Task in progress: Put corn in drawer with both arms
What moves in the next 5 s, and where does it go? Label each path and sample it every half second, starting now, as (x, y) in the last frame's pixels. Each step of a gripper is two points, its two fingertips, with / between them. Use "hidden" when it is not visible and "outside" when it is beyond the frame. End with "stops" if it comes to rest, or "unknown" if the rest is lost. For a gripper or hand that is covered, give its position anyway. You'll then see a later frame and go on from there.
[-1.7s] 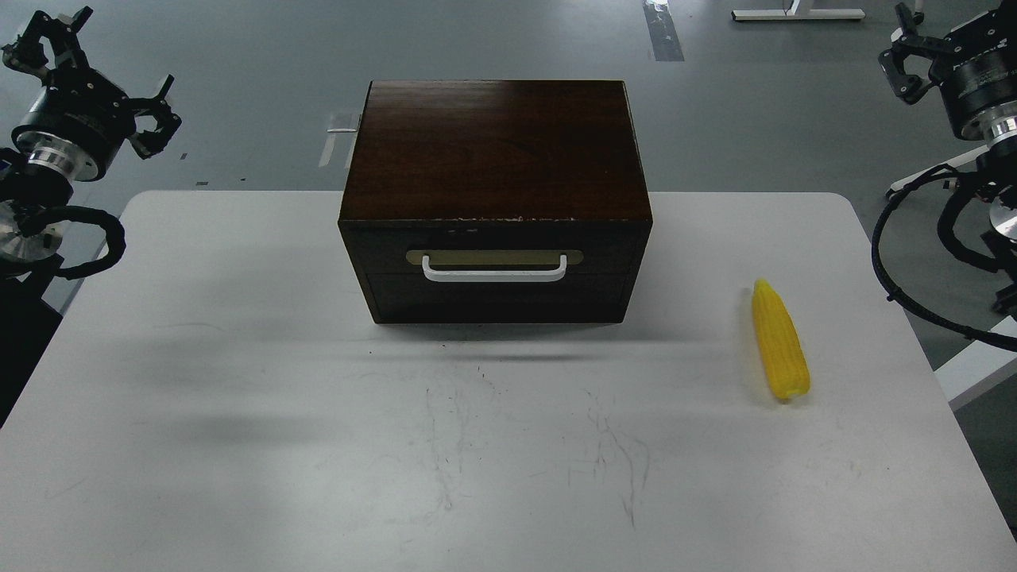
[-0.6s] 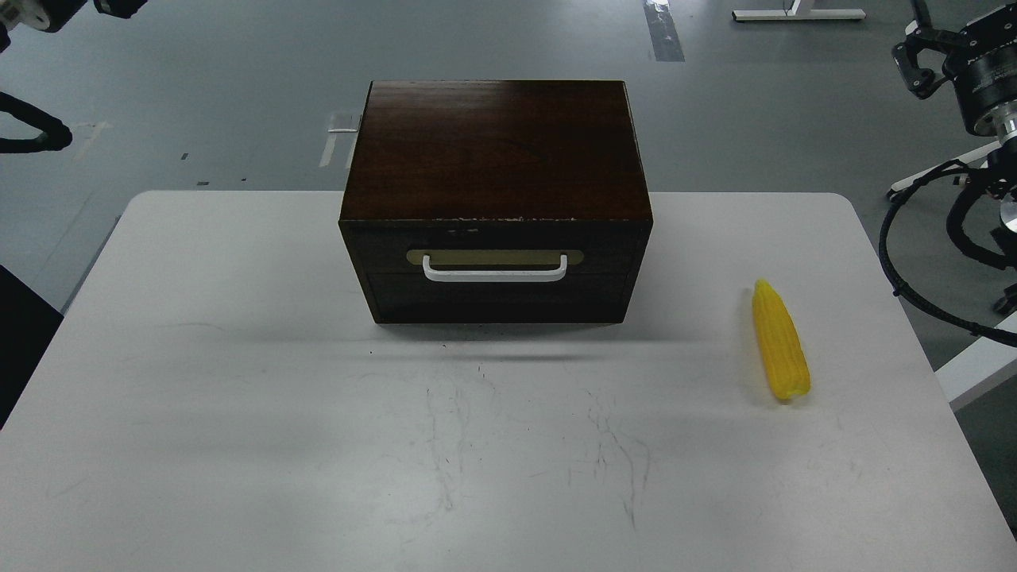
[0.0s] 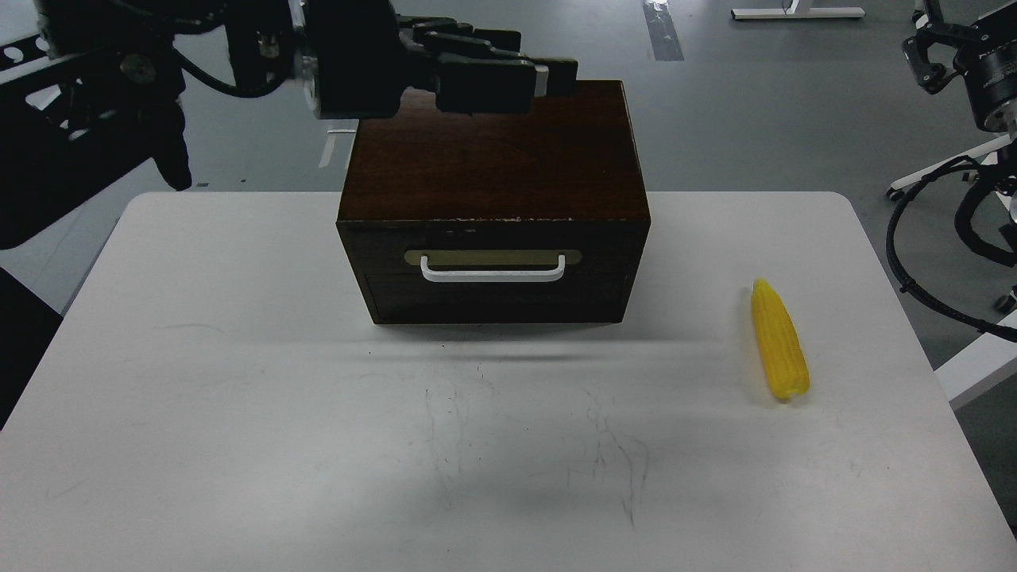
dark wooden drawer with white handle: (494, 254) (494, 254) (494, 254) (494, 254) (494, 254) (494, 256) (495, 261) (496, 269) (496, 280) stops
robot's left gripper: (589, 102)/(539, 63) (595, 303)/(574, 230) (529, 315)/(514, 248) (510, 316)/(497, 249) (501, 320)/(489, 253) (495, 334)/(485, 268) (507, 350)/(500, 281) (510, 376)/(507, 304) (523, 394)/(523, 319) (532, 412)/(537, 332) (517, 361)/(516, 284)

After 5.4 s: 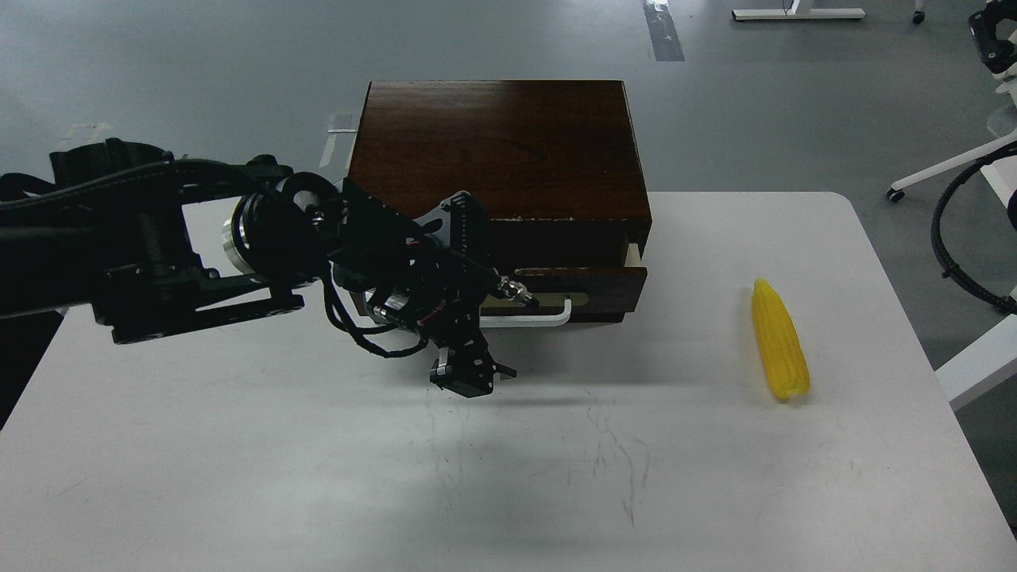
robot's left gripper: (506, 361)/(503, 286) (501, 379)/(497, 306) (505, 385)/(503, 311) (502, 388)/(501, 313) (503, 392)/(502, 317) (507, 404)/(508, 327) (512, 415)/(514, 335) (516, 357)/(513, 274) outside outside outside
robot's right gripper: outside outside outside outside outside outside outside outside outside (833, 120)/(856, 169) (798, 267)/(854, 281)

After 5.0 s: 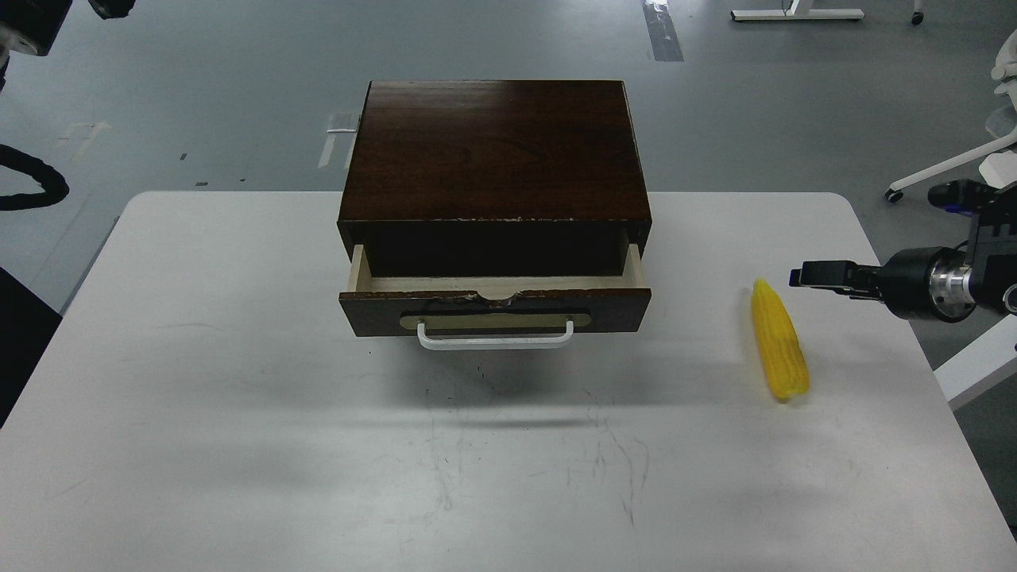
yellow corn cob: (780, 340) (778, 342) (761, 354) (777, 324) (648, 219) (520, 178) (518, 252) (509, 250) (503, 246) (510, 262) (516, 276)
robot's left gripper: outside outside outside outside outside outside outside outside outside outside outside/(137, 34)
robot's right gripper: (798, 269)/(854, 282) (757, 285)/(806, 292) (740, 315)/(769, 319) (770, 285)/(770, 285) (679, 28)/(679, 28) (482, 184)/(482, 184) (486, 277)/(497, 207) (470, 263)/(488, 185) outside outside outside/(900, 8)

